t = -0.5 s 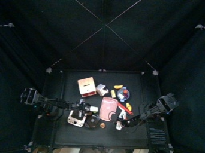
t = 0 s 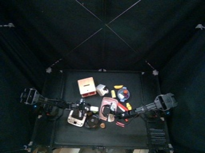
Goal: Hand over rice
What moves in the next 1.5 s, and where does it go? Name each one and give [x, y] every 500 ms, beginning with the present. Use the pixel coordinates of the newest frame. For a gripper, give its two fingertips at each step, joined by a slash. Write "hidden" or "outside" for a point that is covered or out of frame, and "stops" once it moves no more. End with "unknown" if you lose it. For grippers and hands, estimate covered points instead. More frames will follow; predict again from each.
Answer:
robot's right gripper: [102, 114]/[104, 106] [97, 113]/[98, 105] [96, 113]/[97, 105] [95, 112]/[96, 106]

